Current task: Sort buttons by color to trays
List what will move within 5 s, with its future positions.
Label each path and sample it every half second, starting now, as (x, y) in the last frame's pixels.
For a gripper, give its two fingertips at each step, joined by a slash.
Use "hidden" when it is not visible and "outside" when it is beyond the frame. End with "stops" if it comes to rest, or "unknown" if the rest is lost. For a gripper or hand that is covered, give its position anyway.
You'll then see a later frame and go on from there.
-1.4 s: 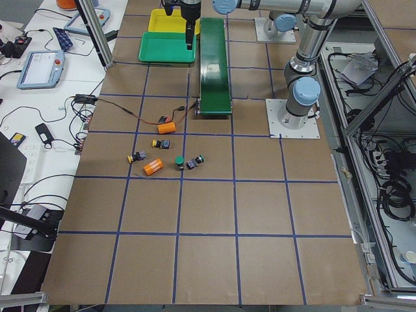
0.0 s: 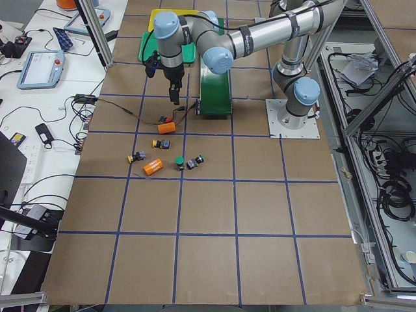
orange cylinder with white print: (153, 167) (153, 167) (153, 167) (153, 167) (153, 166) (152, 165) (154, 156) (163, 123) (181, 100) (203, 91) (214, 91)
robot's left gripper: (177, 104)/(180, 88) (164, 136)/(169, 120) (148, 156)/(151, 139) (149, 169)/(149, 152) (155, 177)/(153, 160) (153, 174)/(152, 164) (152, 165)/(150, 157) (158, 129)/(154, 122) (187, 99)/(180, 95) (210, 92)/(203, 89) (220, 92)/(213, 91)

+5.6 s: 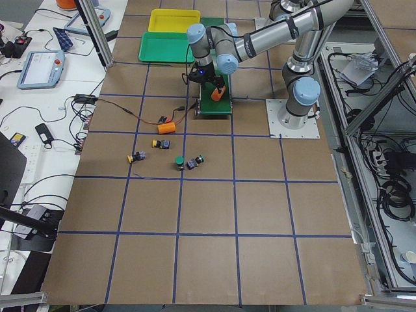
orange cylinder with white print: (218, 94) (215, 90) (212, 86) hidden hidden hidden hidden (214, 73) (214, 70) (213, 69) (213, 67)
plain orange cylinder: (166, 128) (166, 128) (166, 128) (166, 128) (167, 125) (175, 119) (194, 107) (208, 99) (213, 95) (213, 90) (213, 87)
robot's left gripper: (220, 93)/(206, 90) (198, 98)/(187, 90) (170, 121)/(168, 107) (164, 135)/(164, 122) (166, 133)/(166, 125) (171, 122)/(169, 115) (197, 110)/(191, 105) (216, 99)/(208, 97) (219, 96)/(210, 93) (211, 101)/(198, 93) (202, 143)/(193, 129)

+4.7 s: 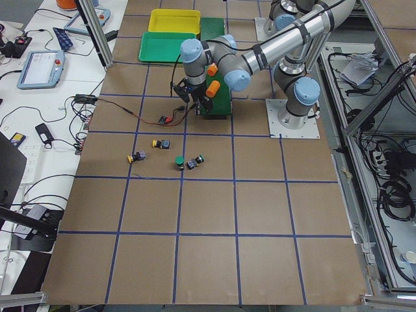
plain orange cylinder: (213, 88) (213, 86) (213, 84) (213, 82) (213, 79) (213, 77) hidden hidden hidden hidden hidden
small green push button: (194, 162) (194, 162) (194, 162) (195, 154) (198, 134) (200, 114) (204, 101) (209, 95) (215, 89) (215, 88) (215, 86)
robot's left gripper: (206, 120)/(195, 109) (199, 159)/(192, 144) (197, 170)/(190, 155) (197, 170)/(192, 158) (195, 159)/(192, 152) (199, 123)/(196, 117) (203, 93)/(203, 87) (208, 88)/(210, 82) (213, 94)/(214, 88) (205, 94)/(207, 82) (182, 124)/(185, 109)

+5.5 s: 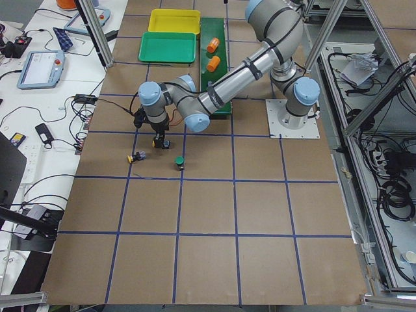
orange cylinder with white print: (213, 45) (213, 43) (213, 41) (213, 39) hidden hidden hidden hidden hidden (213, 28) (213, 26)
plain orange cylinder: (213, 64) (213, 61) (213, 60) hidden hidden hidden (213, 50) (213, 49) (213, 47) (213, 45) (213, 43)
small green push button: (214, 84) (214, 82) (214, 81) hidden hidden hidden (214, 71) (214, 69) (213, 67) (213, 64) (213, 62)
yellow push button: (161, 144) (161, 143) (165, 138) (179, 119) (190, 107) (199, 98) (208, 90) (211, 85) (211, 83) (211, 80) (211, 78)
robot's left gripper: (163, 146)/(167, 130) (163, 152)/(167, 137) (165, 146)/(167, 139) (177, 127)/(178, 121) (203, 102)/(203, 96) (215, 94)/(214, 88) (208, 92)/(206, 79) (182, 110)/(182, 94) (165, 152)/(167, 135) (175, 171)/(176, 153) (180, 169)/(181, 153)

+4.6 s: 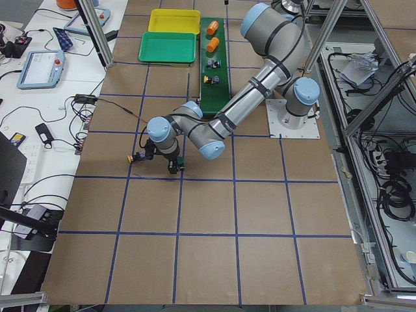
orange cylinder with white print: (213, 28) (213, 26) (212, 24) (212, 22) (212, 20) (212, 19) (212, 17) (212, 16) (212, 14) (217, 13) (218, 12)
plain orange cylinder: (213, 45) (213, 43) hidden hidden hidden hidden hidden hidden hidden hidden (214, 25)
small green push button: (213, 64) (213, 61) (213, 60) (213, 58) (213, 57) hidden hidden hidden hidden hidden (212, 43)
yellow push button: (211, 80) (211, 78) (211, 75) (211, 73) (211, 72) hidden hidden hidden hidden hidden (210, 55)
green mushroom push button: (179, 162) (179, 162) (186, 142) (194, 119) (201, 101) (206, 98) (210, 95) (213, 92) (214, 89) (214, 86) hidden
robot's left gripper: (177, 170)/(178, 153) (180, 168)/(181, 154) (181, 159)/(181, 152) (190, 116)/(190, 110) (210, 93)/(211, 87) (213, 93)/(214, 87) (214, 94)/(215, 89) (210, 91)/(212, 80) (207, 85)/(208, 73) (181, 95)/(183, 81) (152, 139)/(154, 123)
robot's right gripper: (226, 5)/outside (226, 5)/outside (225, 5)/outside (225, 5)/outside (225, 5)/outside (224, 4)/outside (220, 5)/outside (215, 17)/(215, 9) (213, 30)/(213, 23) (212, 39)/(213, 31) (211, 46)/(211, 37)

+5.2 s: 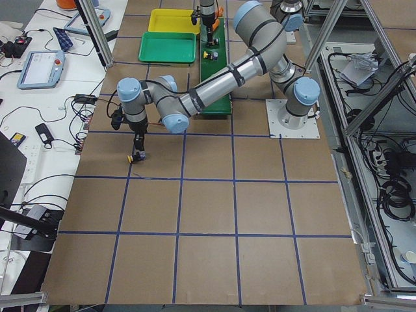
small green push button: (212, 43) (200, 34) (188, 26) hidden hidden hidden hidden (176, 47) stops
green mushroom push button: hidden hidden (214, 75) hidden hidden hidden hidden hidden hidden hidden (213, 58)
yellow push button: (136, 157) (137, 156) (137, 156) (152, 136) (172, 107) (188, 90) (197, 88) (206, 86) (210, 84) (210, 82) (210, 79)
robot's left gripper: (143, 149)/(146, 133) (136, 164)/(139, 149) (142, 161)/(143, 150) (146, 148)/(147, 141) (175, 107)/(176, 99) (201, 89)/(201, 82) (213, 89)/(213, 83) (213, 85)/(213, 74) (206, 65)/(206, 52) (203, 57)/(203, 44) (201, 52)/(203, 39)
robot's right gripper: (211, 46)/(211, 38) (208, 43)/(208, 39) (190, 27)/(190, 23) (176, 31)/(176, 27) (175, 36)/(176, 27) (184, 25)/(186, 16) (201, 31)/(202, 21) (204, 36)/(205, 27) (206, 42)/(207, 33) (209, 44)/(210, 39) (202, 38)/(203, 34)

